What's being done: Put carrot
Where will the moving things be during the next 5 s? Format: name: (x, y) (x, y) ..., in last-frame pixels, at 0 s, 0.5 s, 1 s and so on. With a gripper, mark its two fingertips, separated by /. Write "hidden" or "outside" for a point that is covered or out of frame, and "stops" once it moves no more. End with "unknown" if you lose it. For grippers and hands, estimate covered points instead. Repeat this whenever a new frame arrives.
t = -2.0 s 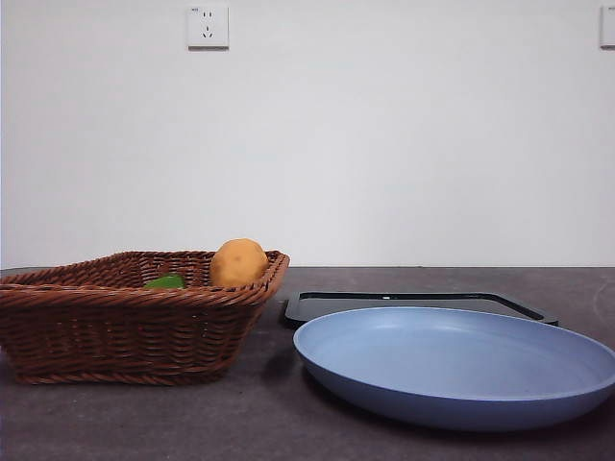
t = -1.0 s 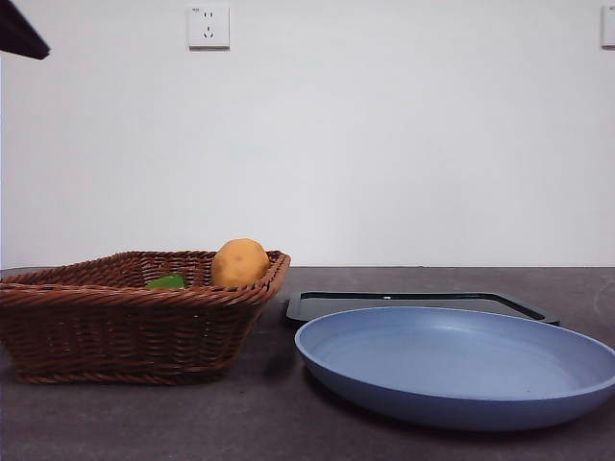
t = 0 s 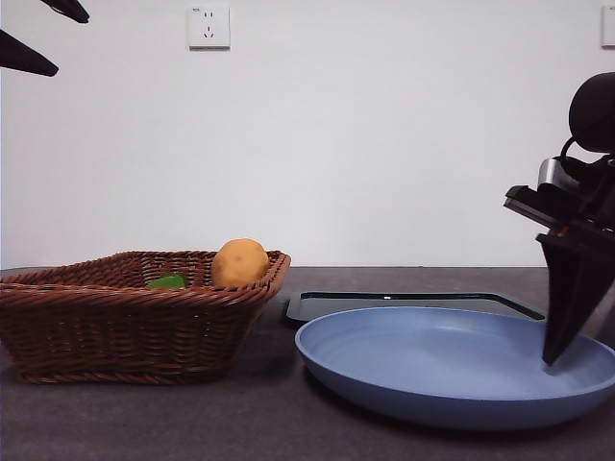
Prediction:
blue plate: (457, 366) (469, 314) (485, 234) (486, 238) (484, 236) (472, 222) (473, 224) (427, 234) (400, 289) (399, 294) (399, 295)
carrot with green leaves: (154, 305) (154, 305) (153, 306) (152, 285) (206, 154) (424, 179) (426, 204) (378, 224) (360, 285) stops
left gripper: (57, 70)/(87, 19) (80, 114)/(129, 47) (107, 277)/(181, 247) (125, 288)/(178, 280) (172, 143)/(225, 132) (389, 167)/(452, 149) (388, 198)/(473, 181) outside outside outside outside
right gripper: (548, 364)/(579, 376) (581, 299)/(595, 314) (606, 217)/(613, 233) (609, 219)/(613, 235) (607, 218)/(613, 234) (593, 211)/(608, 227) (597, 214)/(613, 229) (518, 222)/(530, 229) (476, 280)/(482, 289) (505, 222)/(532, 234) (555, 148)/(565, 146)

